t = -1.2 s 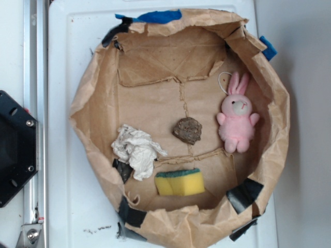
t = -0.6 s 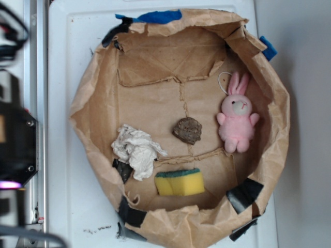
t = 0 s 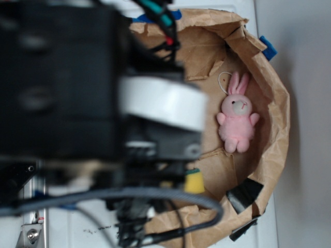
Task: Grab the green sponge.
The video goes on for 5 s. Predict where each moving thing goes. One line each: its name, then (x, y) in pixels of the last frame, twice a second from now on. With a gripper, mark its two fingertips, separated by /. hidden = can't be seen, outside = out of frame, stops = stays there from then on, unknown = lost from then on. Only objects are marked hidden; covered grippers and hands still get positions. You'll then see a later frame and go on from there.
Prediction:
yellow and green sponge: (180, 182) (180, 182) (180, 182) (180, 182) (180, 182) (180, 182) (180, 182) (180, 182) (180, 184) (179, 184) (180, 173)
robot's right gripper: (116, 115)/(128, 188) (150, 89)/(168, 149) (158, 96)/(173, 153) (159, 95)/(173, 152) (170, 90)/(190, 137) (190, 114)/(215, 158) (197, 143)/(220, 187) (194, 161)/(212, 207) (182, 168)/(194, 209) (186, 177)/(191, 199) (185, 153)/(190, 167)

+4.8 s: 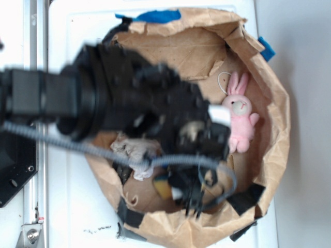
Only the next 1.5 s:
yellow and green sponge: (179, 181) (182, 165) (179, 170) (175, 164)
robot's right gripper: (186, 166)/(190, 183) (185, 147)/(189, 161) (185, 148)/(189, 161) (176, 159)/(179, 173)

